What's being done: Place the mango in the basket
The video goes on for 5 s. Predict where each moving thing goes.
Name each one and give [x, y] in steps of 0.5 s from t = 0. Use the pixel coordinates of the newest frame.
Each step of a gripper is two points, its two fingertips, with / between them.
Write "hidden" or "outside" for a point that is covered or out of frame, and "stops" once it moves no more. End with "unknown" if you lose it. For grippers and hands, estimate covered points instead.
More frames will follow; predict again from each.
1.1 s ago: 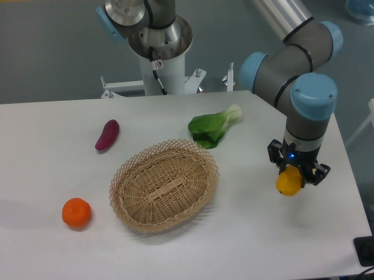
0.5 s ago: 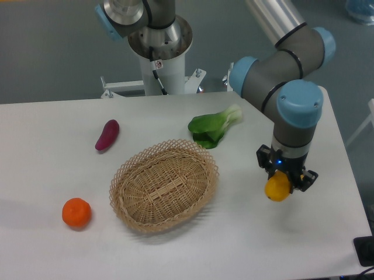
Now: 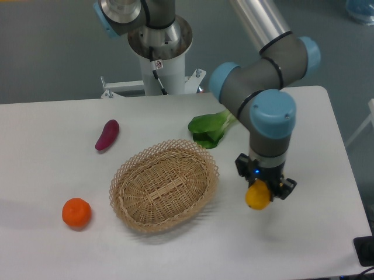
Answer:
yellow mango: [264, 187] [235, 188] [201, 178] [174, 174] [167, 181] stops
gripper: [273, 197]/[253, 186] [243, 198]/[224, 186] [207, 186]/[190, 174] [175, 185]/[161, 171] [177, 188]/[155, 167] [181, 193]/[156, 177] [224, 181]/[195, 169] [264, 174]/[233, 159] [289, 169]/[261, 151] [303, 163]/[275, 145] [308, 168]/[280, 149]

